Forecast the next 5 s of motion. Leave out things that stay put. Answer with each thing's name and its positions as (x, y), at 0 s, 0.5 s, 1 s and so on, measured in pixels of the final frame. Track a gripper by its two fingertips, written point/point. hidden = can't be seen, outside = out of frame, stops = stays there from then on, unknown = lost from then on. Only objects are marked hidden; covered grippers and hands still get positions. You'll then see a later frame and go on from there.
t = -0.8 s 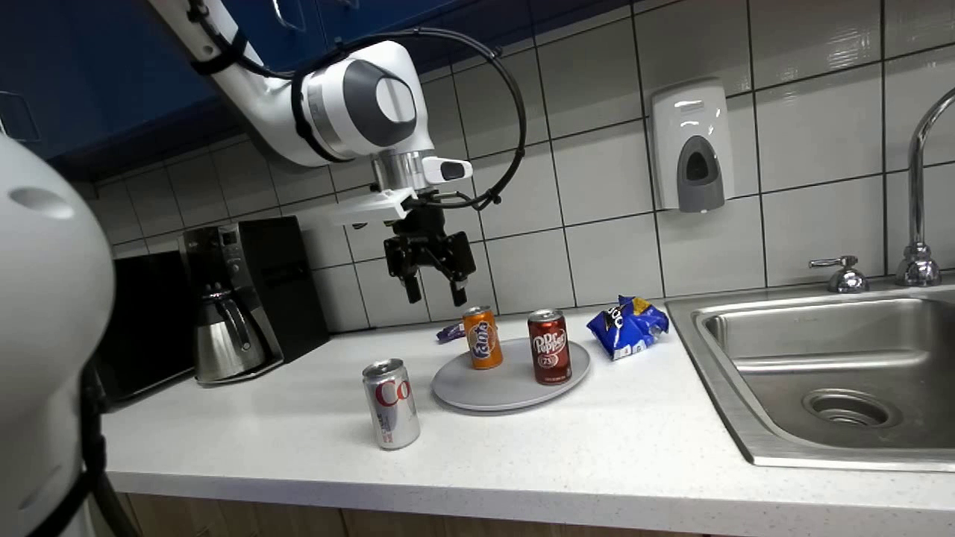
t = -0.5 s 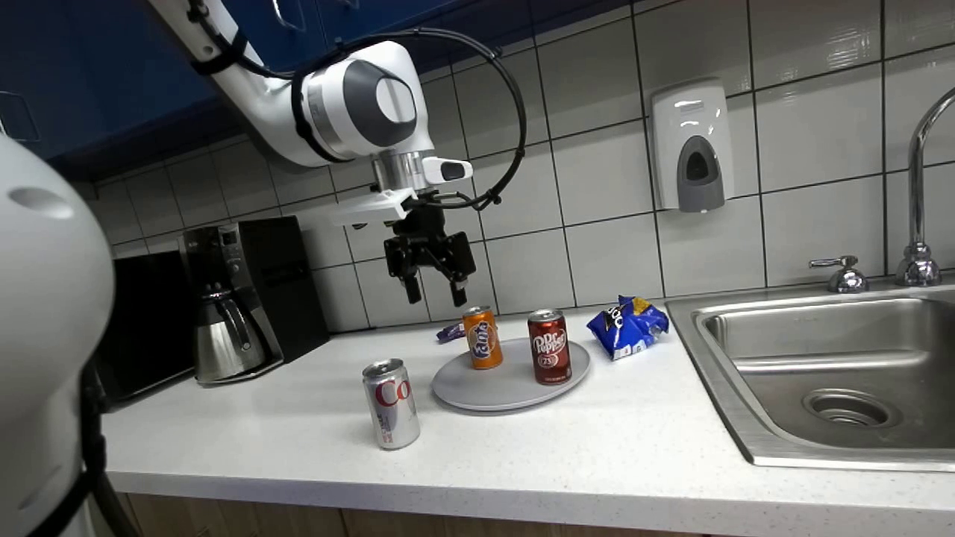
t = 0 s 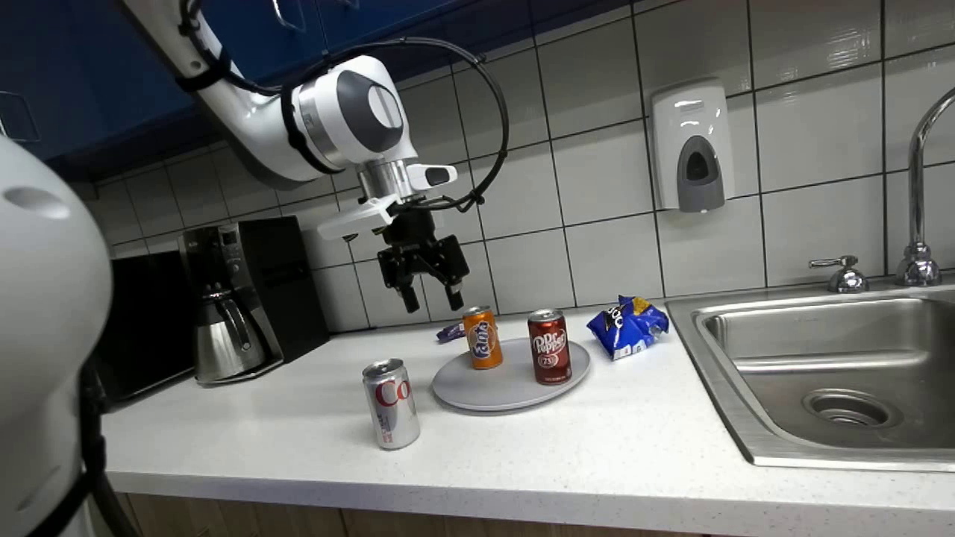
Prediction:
gripper: (458, 307)/(415, 310) (444, 316)/(404, 320) (437, 326)/(400, 328) (425, 331)/(389, 332) (412, 348)/(377, 345) (401, 356)/(368, 350) (396, 367)/(362, 359) (400, 368)/(363, 361) (402, 379)/(363, 371) (406, 387)/(366, 377) (402, 393)/(374, 386)

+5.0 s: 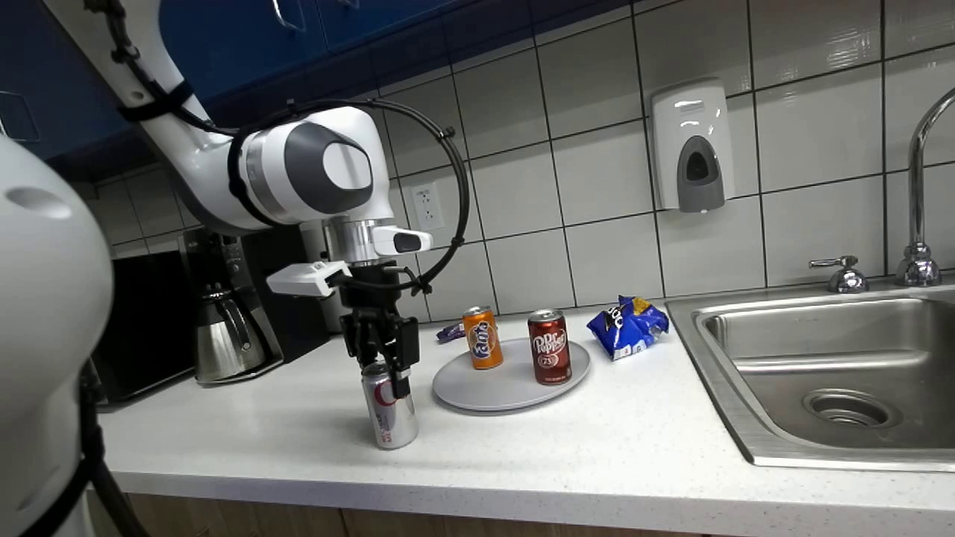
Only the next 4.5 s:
silver Diet Coke can: (389, 404) (401, 385) (413, 365) (433, 348) (460, 347) (474, 356) stops
gripper: (402, 393)/(374, 386) (404, 384)/(377, 378) (412, 360)/(385, 355) (446, 336)/(418, 331) (475, 338)/(446, 333) (489, 346)/(461, 342) (498, 338)/(457, 333) (490, 311)/(449, 306) (468, 280)/(425, 277) (427, 267)/(382, 266)

